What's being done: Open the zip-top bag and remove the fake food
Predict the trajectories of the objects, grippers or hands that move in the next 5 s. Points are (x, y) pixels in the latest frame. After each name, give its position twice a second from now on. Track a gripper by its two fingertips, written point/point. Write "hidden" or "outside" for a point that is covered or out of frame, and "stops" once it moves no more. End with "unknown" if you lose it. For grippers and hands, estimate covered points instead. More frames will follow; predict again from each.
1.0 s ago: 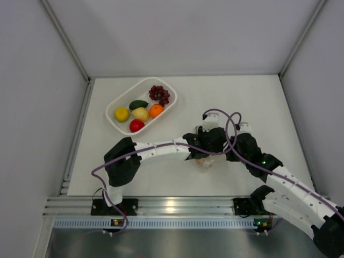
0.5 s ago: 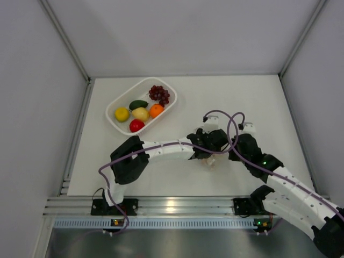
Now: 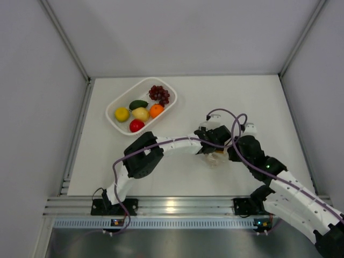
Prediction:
clear zip-top bag: (214, 145) (217, 144) (218, 144) (215, 147) (213, 146) (211, 144) (207, 143) (202, 145) (206, 140) (215, 134) (224, 133)
orange knobbly fake ginger root: (217, 145) (221, 144) (222, 144) (221, 144) (217, 144) (214, 142) (208, 141) (200, 142) (196, 138) (177, 127) (143, 98)
robot's left gripper: (204, 143)/(218, 144) (212, 143)/(225, 144) (219, 144)/(228, 145) (215, 147)/(223, 147) (214, 143)/(216, 144) (213, 142)/(215, 142) (205, 137)/(207, 138) (196, 139)/(199, 138) (195, 133)/(198, 133) (166, 122)/(169, 122) (141, 86)/(143, 86)
robot's right gripper: (228, 149)/(229, 149) (229, 149)/(229, 149) (229, 150)/(229, 150) (229, 145)/(230, 145) (227, 144)/(227, 144) (222, 138)/(223, 138) (221, 128)/(222, 128) (213, 131)/(214, 131) (216, 130)/(217, 130) (236, 122)/(236, 122) (240, 120)/(241, 120)

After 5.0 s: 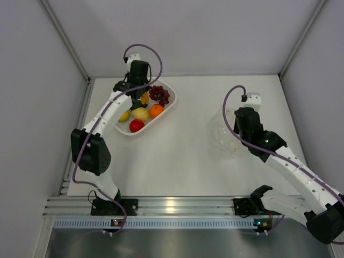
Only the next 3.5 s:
clear zip-top bag: (224, 133) (224, 133) (225, 129) (227, 121) (223, 118) (221, 116) (219, 114) (217, 111)
robot's left gripper: (141, 86)/(143, 86) (137, 95)/(140, 93) (135, 99)/(149, 91) (107, 111)/(125, 103) (88, 133)/(108, 126) (82, 141)/(103, 131) (82, 142)/(104, 135) (83, 146)/(105, 141)
robot's right gripper: (240, 120)/(241, 120) (240, 120)/(240, 120) (240, 117)/(241, 117) (243, 106)/(244, 106) (219, 106)/(227, 104) (216, 101)/(239, 98) (249, 118)/(275, 120) (263, 134)/(289, 136)

